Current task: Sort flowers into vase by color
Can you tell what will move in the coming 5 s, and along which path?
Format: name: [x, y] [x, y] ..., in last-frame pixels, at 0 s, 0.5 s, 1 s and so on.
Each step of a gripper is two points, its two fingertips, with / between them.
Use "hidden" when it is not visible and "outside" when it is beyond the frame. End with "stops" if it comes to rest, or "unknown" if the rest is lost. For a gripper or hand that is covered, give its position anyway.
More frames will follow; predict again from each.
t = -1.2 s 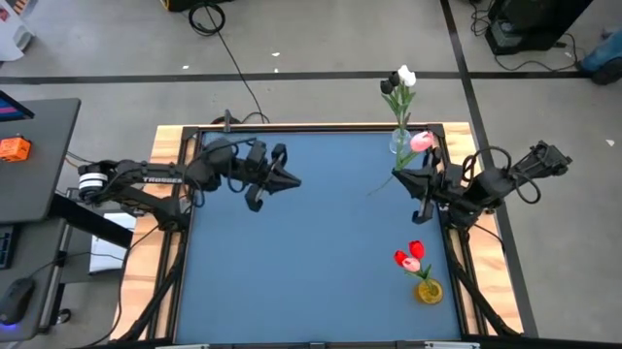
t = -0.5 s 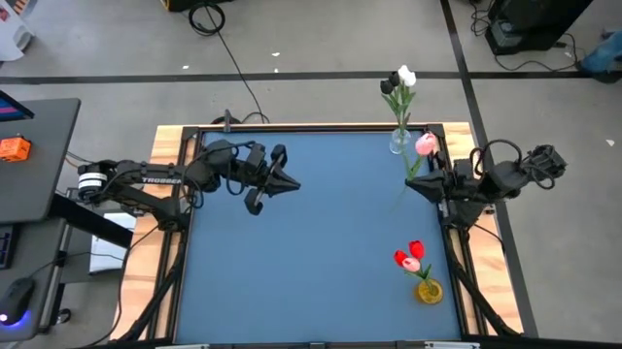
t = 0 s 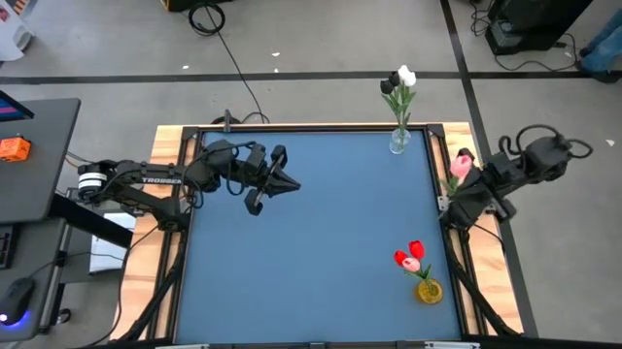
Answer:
pink tulip with green stem: [454, 186] [473, 206] [471, 237] [458, 260] [440, 272] [425, 282] stops
robot's left gripper: [301, 186]/[300, 188] [301, 186]/[300, 188] [301, 186]/[300, 188] [301, 186]/[300, 188] [301, 186]/[300, 188] [301, 186]/[300, 188] [301, 186]/[300, 188] [301, 186]/[300, 188] [303, 177]/[302, 179] [300, 171]/[299, 173] [293, 161]/[293, 162]
robot's right gripper: [445, 197]/[445, 197] [472, 215]/[472, 215] [469, 246]/[469, 246] [457, 266]/[457, 266] [446, 276]/[445, 276] [458, 283]/[440, 277] [494, 257]/[472, 249] [454, 196]/[444, 180] [430, 159]/[430, 158] [415, 172]/[415, 172] [397, 175]/[397, 175]

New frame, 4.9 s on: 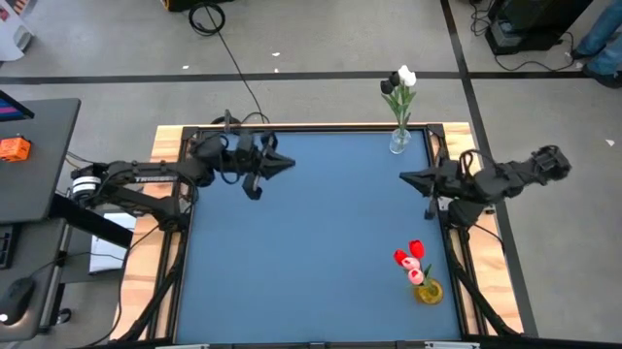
robot's left gripper: [298, 167]/[297, 168] [291, 172]/[291, 173] [265, 182]/[265, 182] [254, 186]/[254, 186] [252, 194]/[252, 194] [248, 202]/[248, 202] [247, 207]/[247, 207] stops
robot's right gripper: [401, 177]/[401, 177] [400, 172]/[400, 172] [403, 178]/[403, 178] [405, 180]/[405, 180] [402, 182]/[402, 182] [394, 188]/[394, 188] [389, 191]/[389, 190] stops

